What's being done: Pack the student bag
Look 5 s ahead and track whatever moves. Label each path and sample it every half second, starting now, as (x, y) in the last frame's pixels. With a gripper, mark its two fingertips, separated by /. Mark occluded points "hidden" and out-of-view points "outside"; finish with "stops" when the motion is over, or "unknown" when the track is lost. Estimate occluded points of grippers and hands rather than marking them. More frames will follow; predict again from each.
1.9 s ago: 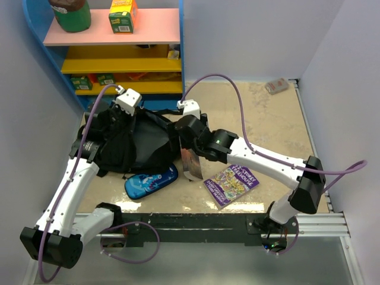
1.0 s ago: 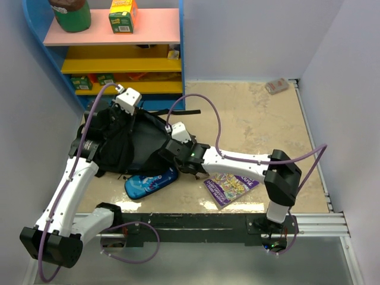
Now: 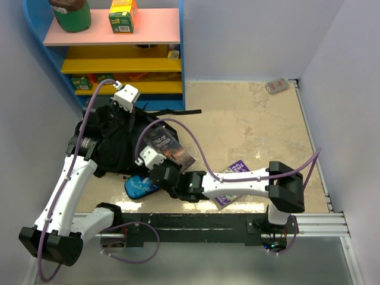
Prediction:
dark Tale of Two Cities book: (169, 147) (163, 140) (162, 147) (153, 146) (152, 152) (151, 158) (144, 151) (137, 144) (137, 145) (136, 145) (133, 144)
robot's left gripper: (134, 111)/(134, 111) (142, 112)/(142, 112) (148, 118)/(148, 118) stops
robot's right gripper: (164, 157)/(166, 155) (159, 151)/(161, 148) (160, 158)/(159, 157) (149, 157)/(147, 148) (146, 161)/(155, 146) (179, 161)/(179, 161) (166, 164)/(166, 164) (156, 143)/(156, 143) (157, 145)/(172, 142) (146, 143)/(161, 143) (147, 139)/(156, 140)

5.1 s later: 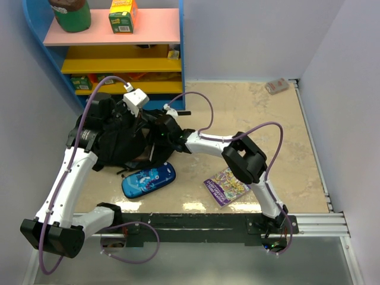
black backpack: (128, 138) (129, 139) (129, 140) (129, 140) (132, 141) (136, 141) (136, 141) (136, 141) (136, 141) (135, 140) (134, 138)
dark Tale of Two Cities book: (133, 144) (134, 148) (134, 148) (135, 149) (138, 149) (142, 150) stops
purple Treehouse book: (232, 184) (232, 184) (232, 184) (232, 184) (232, 184) (232, 185) (230, 184) (226, 180) (219, 171) (210, 158) (206, 155)
robot's left gripper: (147, 120)/(147, 120) (148, 121)/(148, 121) (151, 122)/(151, 122) (152, 124)/(152, 124) (152, 124)/(152, 124) (155, 122)/(155, 122) (155, 124)/(155, 124) (155, 124)/(155, 124) (154, 124)/(154, 124) (147, 115)/(147, 115) (136, 104)/(136, 104)
robot's right gripper: (147, 138)/(155, 140) (154, 143)/(154, 143) (144, 138)/(154, 137) (147, 138)/(159, 137) (167, 143)/(177, 142) (209, 145)/(228, 150) (231, 169)/(250, 178) (229, 186)/(248, 197) (212, 164)/(230, 172) (211, 161)/(228, 171) (214, 154)/(215, 155)

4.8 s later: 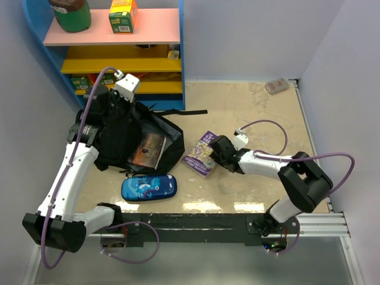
black backpack: (134, 138) (134, 139) (134, 139) (134, 139) (133, 139) (133, 140) (129, 136) (121, 131) (117, 130) stops
dark Tale of Two Cities book: (142, 150) (142, 150) (142, 150) (142, 150) (142, 150) (141, 150) (136, 146) (129, 139) (126, 138) stops
purple Treehouse book: (205, 154) (208, 157) (197, 155) (175, 151) (148, 148) (136, 146) (130, 142) (123, 137) (121, 136) stops
robot's left gripper: (134, 103)/(134, 103) (138, 105)/(138, 105) (142, 109)/(142, 109) (142, 109)/(142, 109) (145, 113)/(145, 113) (143, 112)/(143, 112) (136, 104)/(136, 104) (109, 91)/(109, 91) (92, 90)/(92, 90) (100, 95)/(100, 95) (104, 97)/(104, 97)
robot's right gripper: (214, 156)/(221, 160) (217, 156)/(217, 156) (217, 145)/(218, 146) (190, 131)/(190, 131) (162, 142)/(162, 142) (142, 131)/(152, 131) (181, 145)/(195, 146) (159, 125)/(159, 125) (170, 136)/(178, 136) (168, 136)/(178, 136) (160, 136)/(169, 135)

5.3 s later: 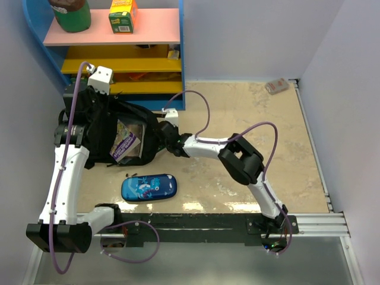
black backpack: (115, 131) (117, 133) (117, 135) (110, 136) (105, 137) (106, 136) (107, 136) (107, 136) (108, 136) (109, 137) (120, 140)
dark Tale of Two Cities book: (124, 140) (128, 143) (129, 145) (120, 148) (115, 149) (117, 148) (118, 148) (119, 148) (119, 148) (119, 148) (129, 150)
purple Treehouse book: (119, 140) (122, 140) (123, 141) (114, 143) (108, 144) (111, 144) (113, 144) (113, 144) (114, 144) (114, 145) (122, 146)
green Treehouse book: (148, 137) (154, 140) (157, 142) (157, 143) (157, 143) (164, 139) (171, 138) (177, 139) (179, 137) (180, 137) (187, 137)
robot's left gripper: (104, 97)/(104, 97) (104, 97)/(104, 97) (98, 96)/(98, 96) (77, 95)/(77, 95) (76, 93)/(76, 93) (90, 95)/(90, 95) (106, 99)/(106, 99) (107, 100)/(107, 100) (108, 100)/(108, 100) (110, 101)/(110, 101) (131, 108)/(131, 108)
robot's right gripper: (168, 137)/(168, 137) (185, 152)/(185, 152) (174, 159)/(184, 152) (155, 161)/(164, 150) (146, 167)/(154, 156) (158, 154)/(158, 154) (184, 157)/(184, 157) (164, 152)/(180, 140) (173, 149)/(185, 140) (172, 144)/(178, 140) (189, 146)/(193, 145)

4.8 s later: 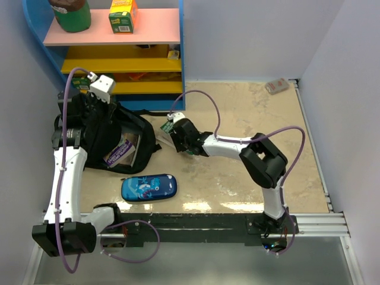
black backpack: (109, 137) (129, 141) (133, 140) (133, 140) (131, 140) stops
dark Tale of Two Cities book: (119, 148) (138, 151) (146, 153) (147, 153) (142, 152) stops
purple Treehouse book: (115, 145) (131, 147) (139, 147) (140, 147) (136, 147) stops
green Treehouse book: (181, 137) (192, 137) (194, 137) (194, 137) (194, 132) (198, 131) (201, 138) (191, 139) (177, 140) (168, 146) (158, 151)
blue pencil case: (149, 187) (150, 192) (151, 196) stops
robot's left gripper: (116, 104)/(116, 104) (150, 108)/(150, 108) (132, 104)/(132, 104) (132, 106)/(132, 106) (133, 108)/(133, 108) (134, 111)/(134, 111) (135, 112)/(135, 112) (134, 110)/(134, 110) (134, 108)/(134, 108) (135, 112)/(135, 112) (136, 113)/(136, 113)
robot's right gripper: (177, 144)/(182, 142) (199, 141)/(199, 141) (192, 154)/(203, 146) (192, 149)/(201, 139) (185, 145)/(196, 134) (186, 137)/(186, 137) (202, 134)/(202, 134) (199, 130)/(199, 130) (174, 134)/(174, 134) (147, 151)/(147, 151) (143, 154)/(154, 145)

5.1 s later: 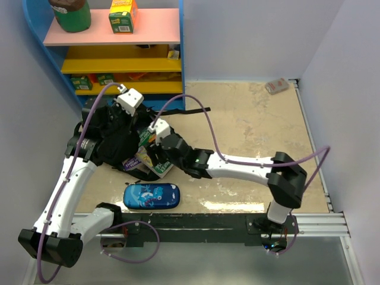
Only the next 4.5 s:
green Treehouse book: (156, 152) (153, 151) (140, 148) (132, 147) stops
blue pencil case: (151, 197) (151, 197) (151, 197) (151, 197) (151, 197) (151, 198) (148, 202) (148, 198) (159, 173) (170, 148)
robot's right gripper: (148, 152)/(160, 143) (186, 161)/(186, 161) (168, 156)/(168, 156) (154, 153)/(167, 149) (162, 181)/(176, 169) (157, 193)/(166, 181) (157, 217)/(164, 200) (155, 206)/(157, 204) (166, 201)/(168, 198) (185, 155)/(187, 152)

